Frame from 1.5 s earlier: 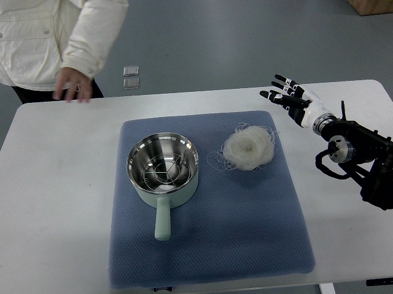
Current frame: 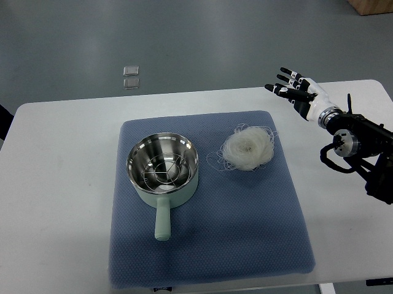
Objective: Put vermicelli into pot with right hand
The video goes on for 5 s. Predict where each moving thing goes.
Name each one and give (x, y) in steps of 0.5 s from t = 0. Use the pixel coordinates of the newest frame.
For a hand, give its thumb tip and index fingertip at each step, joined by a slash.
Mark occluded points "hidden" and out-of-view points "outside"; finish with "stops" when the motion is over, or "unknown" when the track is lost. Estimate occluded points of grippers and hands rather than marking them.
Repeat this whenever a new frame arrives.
white vermicelli bundle: (247, 148) (247, 148) (247, 148) (246, 151) (231, 130) (216, 109) (201, 88) (172, 128) (156, 155) (159, 160) (159, 165)
black and white robot hand: (265, 86)/(281, 69) (250, 89)/(259, 59) (247, 148)/(220, 113) (258, 166)/(223, 142) (241, 144)/(212, 117) (224, 122)/(200, 92) (207, 99)/(189, 68) (181, 138)/(157, 107) (168, 163)/(137, 137) (195, 140)/(175, 119) (232, 103)/(236, 78)

